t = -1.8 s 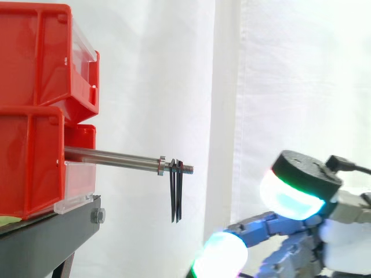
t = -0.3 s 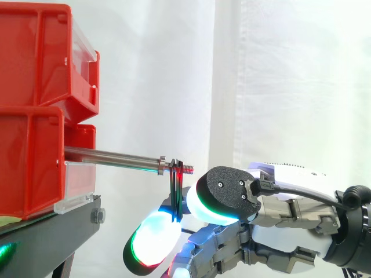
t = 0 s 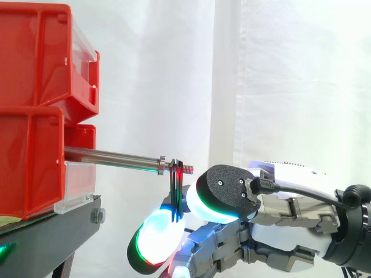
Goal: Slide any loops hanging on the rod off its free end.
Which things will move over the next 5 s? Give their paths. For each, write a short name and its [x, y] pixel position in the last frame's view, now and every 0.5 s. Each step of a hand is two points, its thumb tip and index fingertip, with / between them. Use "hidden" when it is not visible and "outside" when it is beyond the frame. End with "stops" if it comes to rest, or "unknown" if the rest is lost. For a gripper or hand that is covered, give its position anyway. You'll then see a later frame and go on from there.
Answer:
black rubber loop: [173, 191] [173, 191] [174, 191] [174, 189] [171, 186] [164, 181] [157, 176] [155, 173] [155, 170] [155, 167] [170, 171]
black rubber loop: [177, 191] [177, 191] [177, 191] [176, 190] [173, 187] [169, 183] [164, 179] [162, 176] [161, 172] [160, 169] [174, 172]
black rubber loop: [180, 190] [180, 190] [180, 190] [180, 190] [180, 190] [181, 189] [181, 189] [179, 185] [176, 178] [173, 171] [186, 172]
robot hand with glowing fingertips: [195, 205]/[163, 243] [192, 207]/[170, 238] [187, 220]/[167, 245] [185, 216]/[166, 239] [184, 212]/[165, 234] [185, 209]/[164, 232] [186, 205]/[163, 230] [184, 198]/[162, 223] [181, 189]/[160, 214] [177, 180]/[159, 204] [195, 178]/[181, 205]

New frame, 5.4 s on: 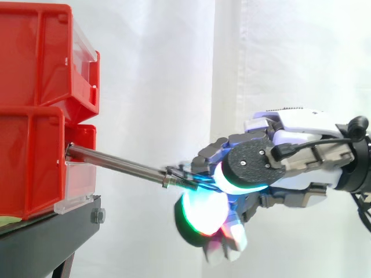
black rubber loop: [190, 178] [235, 186] [255, 180] [271, 169] [272, 154] [259, 138] [255, 136] [251, 134] [262, 134] [259, 206] hidden
black rubber loop: [194, 178] [238, 182] [257, 175] [273, 167] [274, 153] [263, 133] [262, 131] [260, 130] [267, 133] [264, 133] [259, 131]
black rubber loop: [204, 175] [240, 173] [257, 168] [272, 162] [272, 148] [259, 125] [254, 124] [250, 122] [258, 128] hidden hidden
robot hand with glowing fingertips: [221, 181]/[210, 211] [261, 181]/[252, 212] [278, 172]/[273, 202] [285, 168]/[271, 186] [282, 151]/[266, 169] [270, 120]/[265, 152] [269, 119]/[265, 151] [267, 118]/[265, 150] [276, 132]/[265, 154] [275, 128]/[267, 153] [271, 121]/[268, 150]

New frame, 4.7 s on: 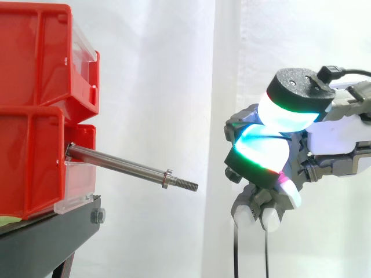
black rubber loop: [259, 131] [259, 130] [259, 131] [266, 152] [272, 174] [277, 181] [277, 176] [276, 178] [275, 180] stops
robot hand with glowing fingertips: [271, 121]/[268, 150] [272, 121]/[268, 150] [272, 122]/[268, 149] [277, 144]/[275, 170] [284, 167]/[282, 192] [289, 171]/[287, 197] [287, 169]/[288, 198] [287, 170]/[288, 198] [287, 173]/[288, 200] [291, 174]/[288, 200] [292, 175]/[288, 201]

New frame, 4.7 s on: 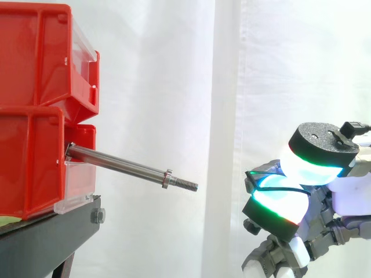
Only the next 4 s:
robot's hand: [310, 217] [310, 217] [326, 215] [327, 215] stops

